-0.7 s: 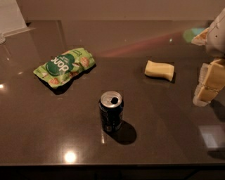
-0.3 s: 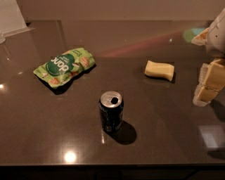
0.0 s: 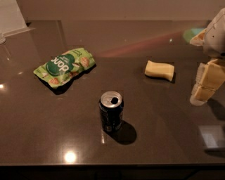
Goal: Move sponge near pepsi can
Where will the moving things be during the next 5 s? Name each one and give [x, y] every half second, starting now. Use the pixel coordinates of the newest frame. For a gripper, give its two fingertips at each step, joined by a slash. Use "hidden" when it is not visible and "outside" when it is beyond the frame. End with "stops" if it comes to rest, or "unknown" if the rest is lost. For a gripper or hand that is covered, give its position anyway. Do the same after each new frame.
yellow sponge: [160, 70] [160, 70] [160, 70] [160, 70] [160, 70] [160, 70] [160, 70] [159, 70] [159, 70] [159, 73] [160, 86]
robot gripper: [195, 103]/[191, 43] [181, 97]/[184, 44] [171, 92]/[178, 45] [164, 87]/[173, 47] [161, 83]/[168, 49] [161, 82]/[166, 54] [161, 81]/[164, 60] [162, 79]/[163, 64] [163, 77]/[164, 66] [165, 81]/[163, 66] [168, 94]/[163, 78]

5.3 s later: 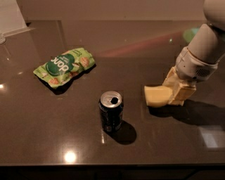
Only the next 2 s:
yellow sponge: [162, 96] [157, 104] [150, 106] [146, 110] [142, 113]
robot gripper: [170, 103]/[164, 86] [166, 112]/[160, 94] [159, 115]/[152, 96] [155, 118]/[149, 99] [152, 121]/[145, 102]

